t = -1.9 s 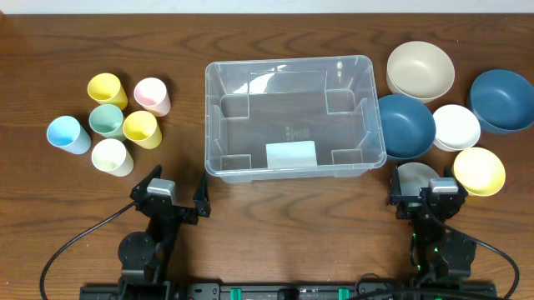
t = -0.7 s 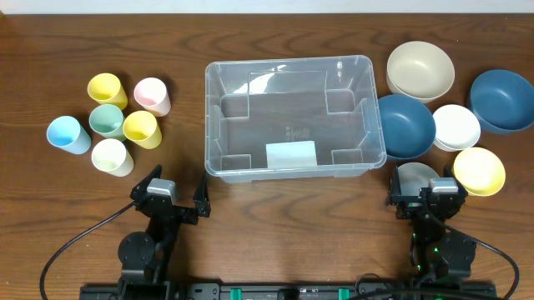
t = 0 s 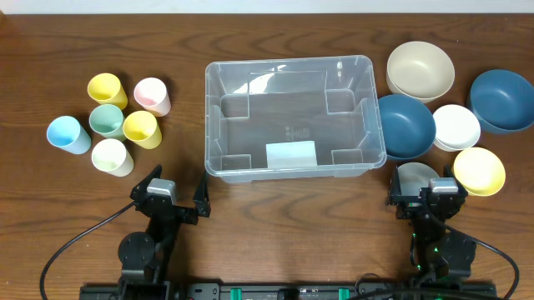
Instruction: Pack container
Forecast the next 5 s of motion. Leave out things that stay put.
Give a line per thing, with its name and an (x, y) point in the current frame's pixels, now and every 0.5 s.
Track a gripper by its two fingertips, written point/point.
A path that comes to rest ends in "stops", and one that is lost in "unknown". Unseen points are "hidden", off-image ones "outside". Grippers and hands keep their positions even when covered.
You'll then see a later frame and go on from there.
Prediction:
robot's right gripper: (396, 167)/(443, 166) (396, 167)/(443, 166) (396, 167)/(443, 166) (396, 167)/(443, 166) (397, 167)/(444, 166) (413, 164)/(468, 163) (404, 159)/(457, 148) (395, 152)/(440, 151) (437, 118)/(481, 142) (445, 97)/(478, 121) (431, 86)/(456, 102)

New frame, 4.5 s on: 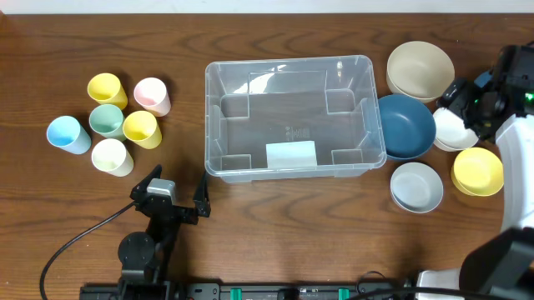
large beige bowl: (420, 72) (420, 72) (420, 72) (414, 70) (421, 69) (441, 43) (388, 40) (329, 69) (317, 90) (317, 99) (318, 104)
large blue bowl: (404, 127) (404, 127) (404, 127) (405, 129) (409, 142) stops
small grey bowl: (416, 187) (416, 187) (416, 187) (416, 188) (420, 201) stops
robot's right gripper: (445, 97)/(478, 121) (431, 86)/(456, 102) (427, 87)/(446, 101) (436, 87)/(442, 91) (447, 88)/(447, 88) (475, 67)/(475, 67) (435, 35)/(435, 35) (358, 71)/(358, 71) (355, 93)/(355, 93) (347, 98)/(353, 99) (342, 93)/(362, 95)

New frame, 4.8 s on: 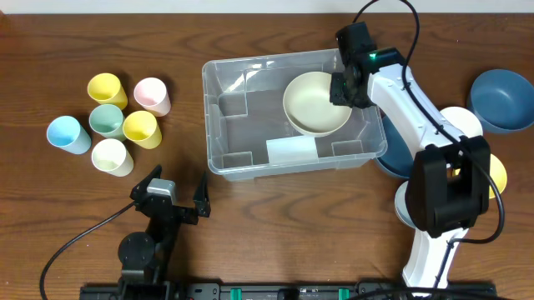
large blue bowl: (410, 145) (410, 145) (410, 145) (410, 145) (409, 145) (409, 141) (414, 126) (424, 102) (455, 57) (364, 68) (320, 91)
small white bowl: (457, 130) (457, 130) (457, 130) (457, 130) (457, 130) (458, 129) (464, 126) stops
robot's right gripper: (342, 97)/(356, 99) (385, 88)/(415, 97) (447, 143)/(466, 161) (428, 161)/(442, 174) (430, 171)/(431, 172) (434, 164)/(434, 164) (440, 149)/(440, 149) (448, 130)/(448, 130) (487, 83)/(487, 83) (398, 80)/(398, 80) (355, 96)/(355, 96)

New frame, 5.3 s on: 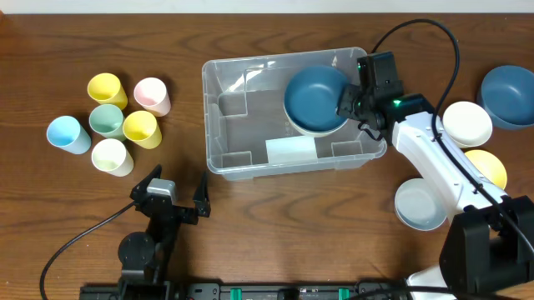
large blue bowl: (510, 97) (510, 97) (510, 97) (510, 97) (510, 97) (510, 97) (503, 100) (443, 85) (383, 71) (322, 67) (319, 86)
small white bowl: (466, 124) (466, 124) (466, 124) (466, 124) (466, 124) (466, 124) (452, 131) (452, 131) (451, 131) hidden (451, 132)
robot's right gripper: (341, 99)/(363, 105) (354, 83)/(381, 90) (485, 89)/(512, 112) outside outside (523, 116)/(532, 137) (518, 129)/(518, 129) (528, 118)/(528, 118) (455, 47)/(456, 48) (354, 74)/(355, 74) (349, 97)/(350, 97)

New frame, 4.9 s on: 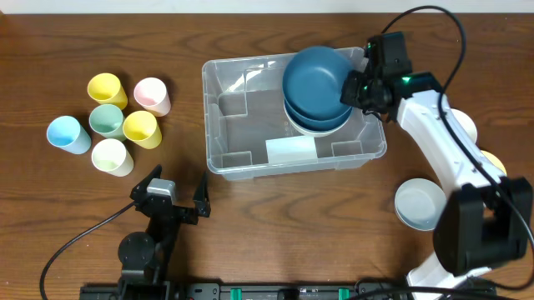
large blue bowl: (320, 83) (318, 98) stops
small white bowl: (451, 132) (451, 132) (451, 132) (451, 132) (451, 132) (451, 132) (449, 131) (448, 122) (448, 102) (437, 34) (271, 56)
robot's right gripper: (350, 93)/(351, 93) (341, 97)/(355, 101) (345, 77)/(377, 86) (442, 102)/(477, 128) (448, 108)/(474, 133) (462, 116)/(491, 136) (466, 132)/(477, 140) (471, 131)/(472, 132) (471, 113)/(471, 113) (456, 40)/(456, 40) (295, 52)/(295, 52)

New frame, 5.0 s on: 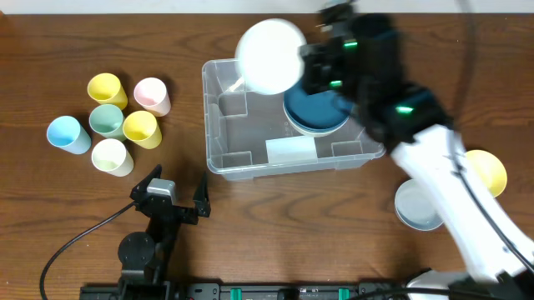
small white bowl: (271, 56) (234, 90) (239, 97) (243, 101) (247, 105) stops
robot's right gripper: (295, 52)/(295, 52) (258, 83)/(260, 82) (262, 94)/(265, 93) (259, 98)/(275, 95) (263, 66)/(289, 62) (419, 103)/(457, 122) (455, 132)/(481, 157) (450, 151)/(475, 175) (457, 155)/(475, 171) (460, 150)/(477, 165) (458, 160)/(468, 168)

